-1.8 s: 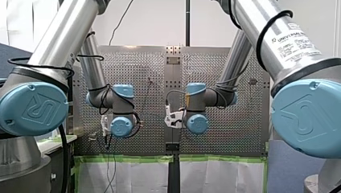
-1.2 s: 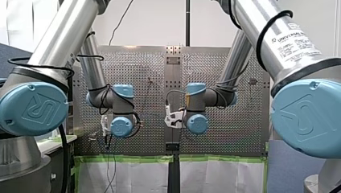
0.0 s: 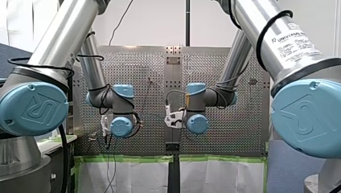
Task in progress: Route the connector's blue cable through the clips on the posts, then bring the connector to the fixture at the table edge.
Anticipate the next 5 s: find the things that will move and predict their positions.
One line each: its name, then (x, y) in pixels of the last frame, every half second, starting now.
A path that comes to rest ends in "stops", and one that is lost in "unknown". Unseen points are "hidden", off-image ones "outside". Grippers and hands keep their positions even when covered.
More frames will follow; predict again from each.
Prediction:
blue cable with connector: (128, 140) (128, 140) (128, 140) (128, 140) (127, 144) (127, 143) (126, 140) (125, 134) (123, 125) (122, 118) (123, 115)
robot's left gripper: (134, 118) (134, 118) (134, 118) (134, 118) (132, 127) (132, 128) (131, 127) (135, 115) (136, 97) (134, 83) (134, 71)
robot's right gripper: (183, 114) (183, 114) (183, 114) (183, 114) (185, 127) (186, 119) (187, 114) (185, 101) (191, 84) (199, 80) (198, 77)

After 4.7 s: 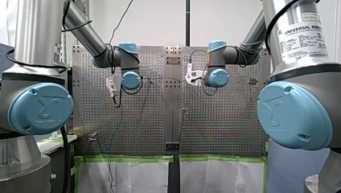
blue cable with connector: (122, 115) (124, 114) (124, 116) (127, 118) (127, 118) (127, 118) (127, 118) stops
robot's left gripper: (133, 79) (135, 72) (135, 77) (138, 80) (138, 81) (138, 81) (137, 81) (137, 79) (137, 79) (136, 80) (136, 83)
robot's right gripper: (200, 79) (195, 78) (190, 82) (189, 79) (188, 84) (187, 82) (187, 83) (189, 83) (189, 82) (190, 85) (191, 82)

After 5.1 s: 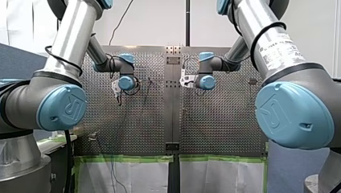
blue cable with connector: (126, 120) (127, 121) (128, 121) (131, 122) (132, 122) (135, 122) stops
robot's left gripper: (135, 83) (136, 83) (138, 83) (135, 87) (137, 89) (137, 85) (140, 82) (144, 76) (145, 77) (143, 79) (143, 80)
robot's right gripper: (191, 81) (192, 86) (191, 87) (191, 88) stops

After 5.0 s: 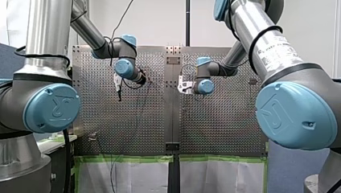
robot's left gripper: (143, 80) (143, 80) (147, 76) (157, 71) (164, 79) (162, 77) (160, 81) (155, 82) (156, 81) (156, 85) (158, 82)

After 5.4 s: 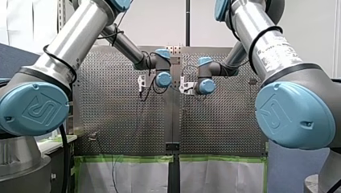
blue cable with connector: (137, 123) (137, 123) (136, 124) (134, 126) (133, 129) (133, 130) (132, 132) (132, 133) (131, 135) stops
robot's left gripper: (158, 82) (159, 81) (159, 84) (159, 88) (160, 93) (166, 99) (168, 102) (167, 106) (168, 116) (169, 115) (170, 113)
robot's right gripper: (190, 90) (190, 90) (190, 91) (194, 94) (196, 95) (195, 97) (195, 97) (195, 100) (196, 104) (199, 105) (204, 107)

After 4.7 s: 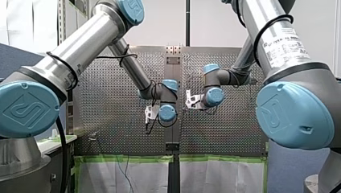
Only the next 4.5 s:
blue cable with connector: (131, 136) (131, 136) (132, 136) (134, 138) (136, 139) (138, 138) stops
robot's right gripper: (201, 105) (205, 110) (207, 108) (210, 108) (212, 111) (214, 110) stops

